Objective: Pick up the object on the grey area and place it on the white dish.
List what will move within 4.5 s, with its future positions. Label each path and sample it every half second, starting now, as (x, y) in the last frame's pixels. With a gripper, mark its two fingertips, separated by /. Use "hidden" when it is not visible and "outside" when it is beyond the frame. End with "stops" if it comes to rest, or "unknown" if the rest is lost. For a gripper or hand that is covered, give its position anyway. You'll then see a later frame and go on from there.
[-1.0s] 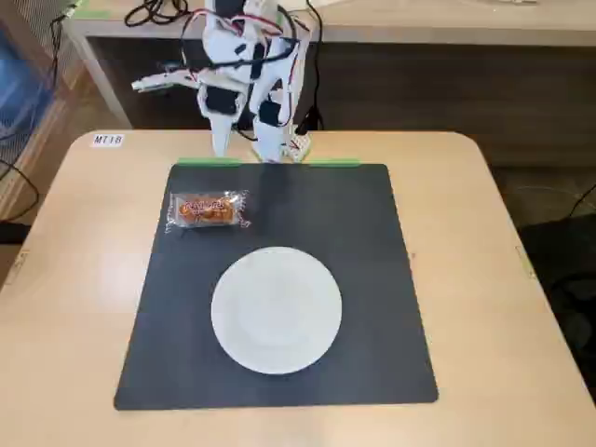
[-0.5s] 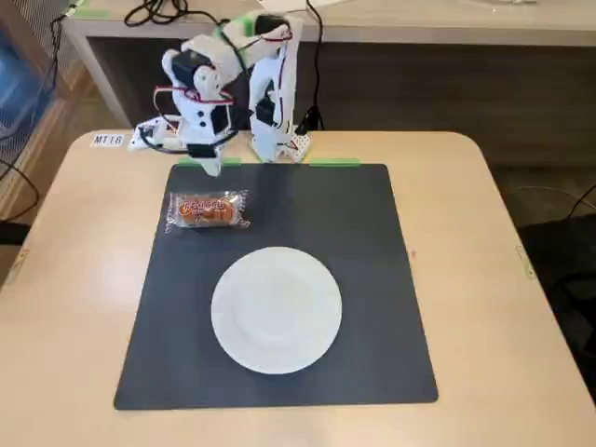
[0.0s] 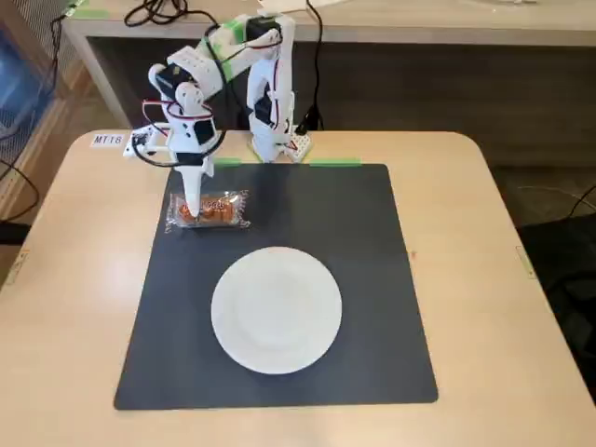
wrapped brown pastry: (208, 210) (208, 210) (208, 210) (207, 212) (201, 211) (272, 265) (273, 297) stops
white robot gripper: (195, 216)/(211, 176) (205, 232)/(223, 182) (202, 241)/(215, 194) (203, 238)/(210, 206) (198, 230)/(202, 210) (273, 288)/(273, 264) (275, 318)/(274, 294) (274, 272)/(273, 254) (273, 225)/(272, 213) (272, 197)/(272, 189)

